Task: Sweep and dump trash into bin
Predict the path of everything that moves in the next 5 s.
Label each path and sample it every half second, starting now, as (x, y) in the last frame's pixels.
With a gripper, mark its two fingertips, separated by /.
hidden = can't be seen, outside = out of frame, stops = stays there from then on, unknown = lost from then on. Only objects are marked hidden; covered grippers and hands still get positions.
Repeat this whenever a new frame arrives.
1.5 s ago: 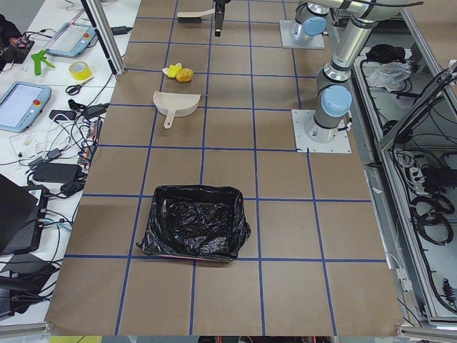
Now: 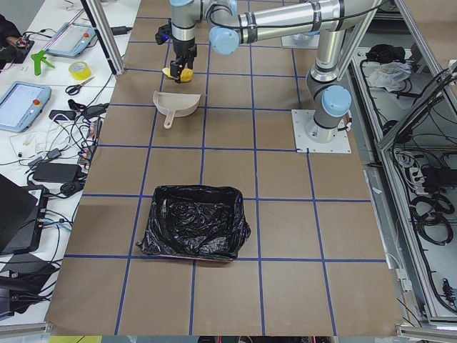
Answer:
robot's left gripper: (178, 83)/(189, 70) (165, 107)/(182, 97) (160, 109)/(180, 106) (154, 115)/(173, 114) (158, 120)/(175, 118) (164, 121)/(175, 120) (167, 121)/(174, 120) (167, 115)/(174, 115) stops
robot's right gripper: outside outside outside (219, 1)/outside (218, 8)/(217, 1) (218, 13)/(216, 5) (216, 16)/(215, 9) (215, 16)/(215, 11) (214, 17)/(214, 13) (212, 14)/(212, 12) (211, 15)/(211, 12)

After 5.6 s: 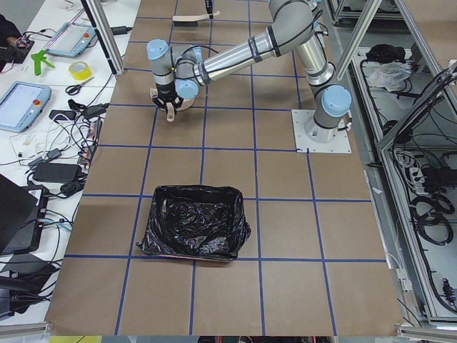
beige hand brush: (191, 19) (193, 33) (195, 47) (195, 57) (193, 63) (190, 70) (192, 79) (194, 86) (193, 77) (192, 67) (190, 60)
robot's right gripper: (212, 29)/(212, 26) (216, 42)/(217, 40) (215, 52)/(216, 50) (212, 60)/(212, 57) (210, 68)/(211, 65) (206, 81)/(208, 78) (208, 87)/(210, 85) (209, 94)/(212, 92) (210, 84)/(212, 82) (208, 71)/(211, 69) (206, 58)/(207, 55)

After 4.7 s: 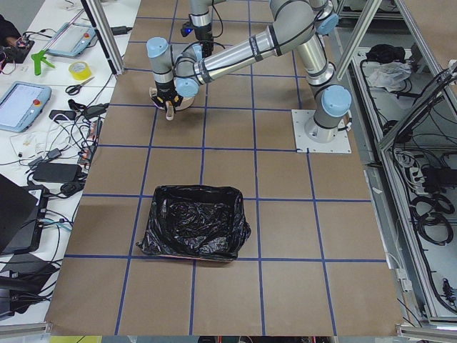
beige dustpan: (171, 100) (171, 100) (171, 100) (171, 100) (171, 100) (171, 100) (171, 99) (168, 104) (164, 108) (164, 121) (179, 165)
beige hand brush: (191, 64) (189, 57) hidden hidden hidden hidden hidden hidden hidden (186, 8) (188, 10)
orange-brown potato: (174, 97) (174, 97) (174, 97) (174, 97) (174, 97) (174, 97) (174, 97) (173, 101) (172, 106) (171, 109) hidden
robot's left gripper: (167, 113)/(174, 113) (167, 113)/(174, 113) (167, 113)/(174, 113) (167, 113)/(174, 113) (167, 113)/(174, 113) (167, 113)/(174, 112) (167, 112)/(174, 112) (167, 111)/(174, 110) (166, 113)/(173, 112) (164, 138)/(172, 136) (178, 187)/(188, 185)
robot's right gripper: (208, 66)/(210, 64) (205, 57)/(206, 54) (200, 66)/(200, 63) (195, 74)/(195, 71) (195, 84)/(196, 82) (197, 88)/(198, 85) (194, 71)/(195, 69) (192, 43)/(193, 40) (199, 16)/(199, 14) (205, 9)/(206, 6) (207, 12)/(207, 9)

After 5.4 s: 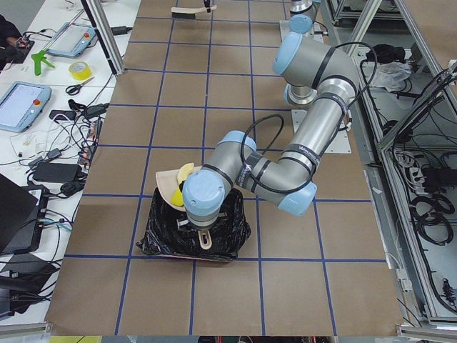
beige dustpan: (190, 196) (196, 212) (203, 228) (202, 234) (194, 232) (194, 228) (189, 211) (178, 183) (168, 154) (166, 130) (164, 106)
orange-brown potato: hidden hidden (219, 237) (213, 226) (201, 205) (212, 210) (220, 213) stops
yellow sponge: (180, 197) hidden hidden hidden (182, 207) hidden hidden hidden (194, 220) stops
pale yellow croissant: (187, 174) hidden hidden hidden hidden hidden hidden hidden (181, 212) stops
robot's left gripper: (197, 227)/(208, 225) (204, 265)/(216, 264) (195, 270)/(207, 271) (173, 262)/(185, 264) (161, 249)/(173, 251) (163, 240)/(175, 242) (159, 233)/(171, 235) (158, 210)/(169, 213) (143, 167)/(152, 168) (148, 137)/(156, 137) (158, 119)/(166, 119)
robot's right gripper: (208, 14)/(208, 11) (209, 15)/(210, 13) (211, 16)/(211, 14) (210, 16)/(210, 10) (209, 6)/outside outside outside outside outside outside outside

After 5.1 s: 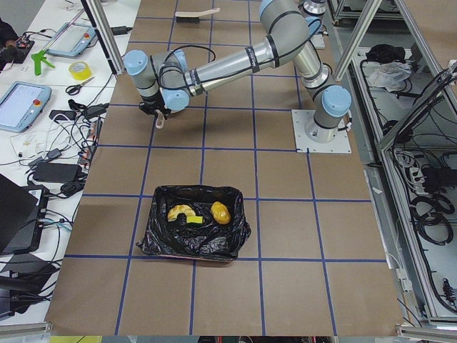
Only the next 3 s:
beige dustpan: (164, 102) (168, 104) (172, 105) stops
robot's left gripper: (159, 119)/(166, 119) (165, 120)/(172, 120) (163, 120)/(175, 120) (156, 110)/(175, 108) (164, 81)/(184, 77) (181, 63)/(199, 53) (202, 61)/(211, 47)

